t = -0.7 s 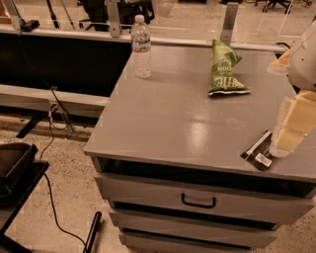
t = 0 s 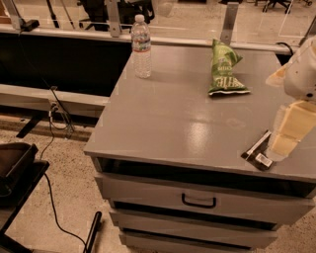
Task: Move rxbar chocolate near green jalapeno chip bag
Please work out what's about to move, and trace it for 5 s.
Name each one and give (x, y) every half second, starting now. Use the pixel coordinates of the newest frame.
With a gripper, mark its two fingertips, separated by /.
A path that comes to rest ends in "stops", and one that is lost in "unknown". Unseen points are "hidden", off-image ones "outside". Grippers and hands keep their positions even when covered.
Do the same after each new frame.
black rxbar chocolate bar: (264, 150) (264, 150) (264, 150) (264, 149) (264, 148) (265, 147) (266, 146) (265, 145) (261, 141) (257, 138) (253, 138)
white gripper with yellow fingers: (274, 157)/(268, 82) (273, 165)/(271, 100) (274, 173)/(276, 116) (267, 171)/(272, 128) (265, 166)/(271, 136) (267, 161)/(271, 140) (268, 160)/(272, 139) (268, 157)/(272, 137) (267, 151)/(271, 134) (266, 146)/(269, 132) (265, 146)/(269, 132)

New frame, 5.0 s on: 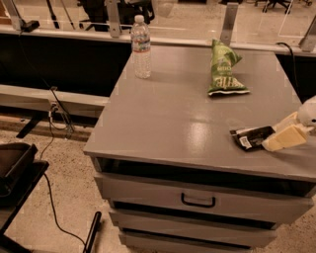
black rxbar chocolate bar: (253, 138) (251, 135) (249, 132) (248, 128) (249, 119) (251, 108) (258, 92) (259, 83) (258, 81) (256, 88) (256, 96)
white gripper with yellow fingers: (265, 146)/(269, 132) (263, 143)/(267, 130) (261, 140)/(265, 127) (260, 135)/(265, 122) (260, 127)/(266, 113) (262, 116)/(268, 103) (267, 100)/(273, 88) (267, 91)/(275, 82) (265, 87)/(274, 80) (261, 89)/(272, 80) (257, 93)/(275, 80)

